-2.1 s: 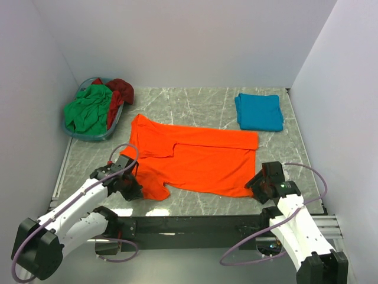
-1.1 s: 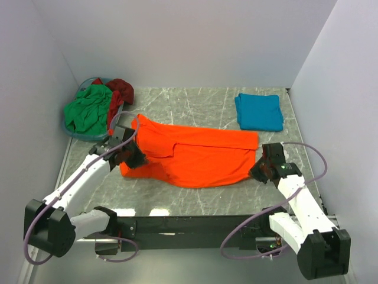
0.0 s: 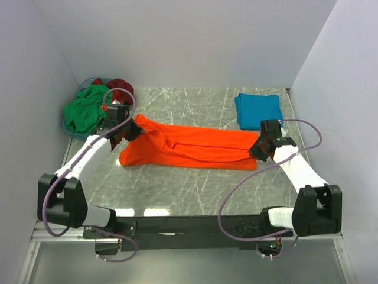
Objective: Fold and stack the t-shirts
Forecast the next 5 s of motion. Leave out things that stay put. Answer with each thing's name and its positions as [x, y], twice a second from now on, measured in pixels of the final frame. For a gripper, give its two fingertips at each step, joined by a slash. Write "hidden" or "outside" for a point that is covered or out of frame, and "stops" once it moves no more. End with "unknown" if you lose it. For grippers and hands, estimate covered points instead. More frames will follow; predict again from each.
robot's left gripper: [144, 131]/[144, 131] [145, 125]/[146, 124] [138, 122]/[151, 111] [146, 144]/[159, 134] [140, 147]/[153, 136] [140, 147]/[152, 136] [139, 139]/[152, 128] [151, 128]/[163, 118] [176, 113]/[188, 104] [193, 107]/[203, 98] [186, 99]/[198, 90]
robot's right gripper: [251, 155]/[251, 155] [251, 152]/[251, 152] [251, 134]/[263, 144] [203, 155]/[218, 158] [191, 151]/[205, 153] [194, 138]/[208, 141] [212, 132]/[227, 136] [220, 141]/[235, 146] [192, 181]/[209, 180] [181, 208]/[196, 203] [183, 181]/[202, 177]

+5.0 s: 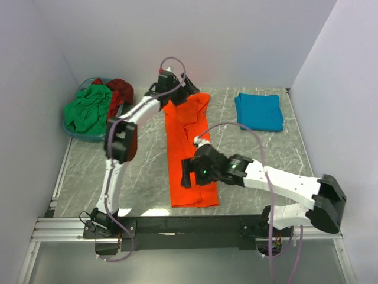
orange t-shirt: [190, 150] [190, 150] [190, 150] [190, 150] [190, 150] [190, 150] [189, 154] [188, 155] [187, 145] [187, 137] [187, 134]
robot's left gripper: [187, 100]/[199, 91] [174, 143]/[189, 137] [162, 198]/[180, 192] [163, 204]/[180, 200] [171, 204]/[176, 203] [174, 205]/[174, 205] [168, 210]/[168, 210] [170, 212]/[170, 212] [174, 176]/[174, 176] [169, 148]/[169, 148] [170, 137]/[170, 137]
robot's right gripper: [182, 183]/[200, 179] [206, 171]/[224, 173] [209, 192]/[226, 195] [211, 198]/[223, 199] [211, 200]/[220, 201] [214, 202]/[217, 202] [217, 206]/[217, 206] [214, 206]/[214, 206] [207, 173]/[207, 173] [206, 147]/[206, 147] [205, 137]/[205, 137]

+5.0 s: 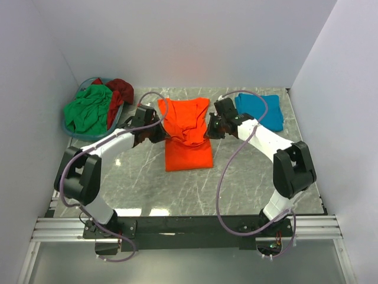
orange t-shirt: [187, 134] [187, 134] [187, 134] [187, 134] [187, 134] [187, 134] [187, 137] [191, 147] [192, 146] [193, 142] [194, 138]
robot's left gripper: [170, 137]/[170, 137] [164, 138]/[174, 133] [159, 133]/[174, 126] [156, 162]/[171, 153] [166, 170]/[170, 167] [168, 170]/[168, 170] [167, 169]/[167, 169] [161, 165]/[161, 165] [168, 140]/[168, 140] [174, 117]/[174, 117] [176, 113]/[176, 113]
robot's right gripper: [205, 137]/[205, 137] [203, 135]/[205, 136] [199, 133]/[213, 137] [204, 154]/[219, 158] [204, 158]/[216, 163] [207, 163]/[213, 165] [209, 165]/[209, 165] [212, 169]/[212, 169] [214, 159]/[214, 159] [218, 137]/[218, 137] [219, 126]/[219, 126]

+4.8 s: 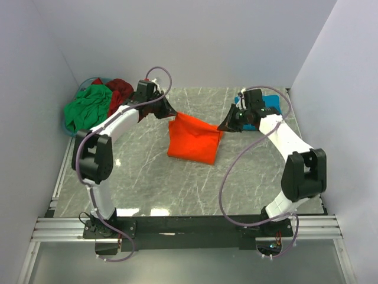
orange t-shirt: [194, 139] [194, 137] [193, 138] [193, 138] [191, 138] [194, 138] [207, 130] [227, 117] [248, 104] [257, 96] [260, 95]
robot's left gripper: [176, 114]/[176, 114] [175, 115]/[176, 114] [166, 122]/[179, 114] [168, 129]/[181, 121] [178, 129]/[180, 127] [182, 128]/[183, 127] [177, 126]/[187, 118] [175, 125]/[186, 119] [166, 116]/[179, 110] [163, 117]/[176, 111] [163, 118]/[176, 112]
robot's right gripper: [219, 129]/[219, 129] [216, 123]/[218, 124] [211, 121]/[224, 127] [206, 131]/[220, 135] [203, 135]/[209, 136] [206, 135]/[206, 135] [216, 127]/[216, 127] [239, 109]/[239, 109] [257, 94]/[257, 94] [262, 86]/[263, 86] [266, 83]/[266, 83]

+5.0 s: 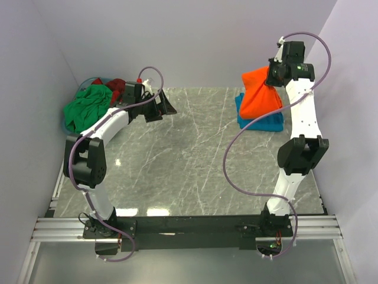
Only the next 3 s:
orange t-shirt: [260, 95] [259, 101] [259, 107] stops
robot's left gripper: [163, 118]/[176, 112] [162, 118]/[175, 112] [161, 120]/[174, 114] [158, 119]/[172, 112] [142, 107]/[159, 101] [122, 134]/[139, 123] [109, 150]/[122, 136]
robot's right gripper: [266, 83]/[266, 83] [259, 92]/[260, 92] [271, 98]/[272, 98] [267, 98]/[279, 102] [277, 86]/[293, 92] [261, 116]/[278, 124] [258, 147]/[273, 157]

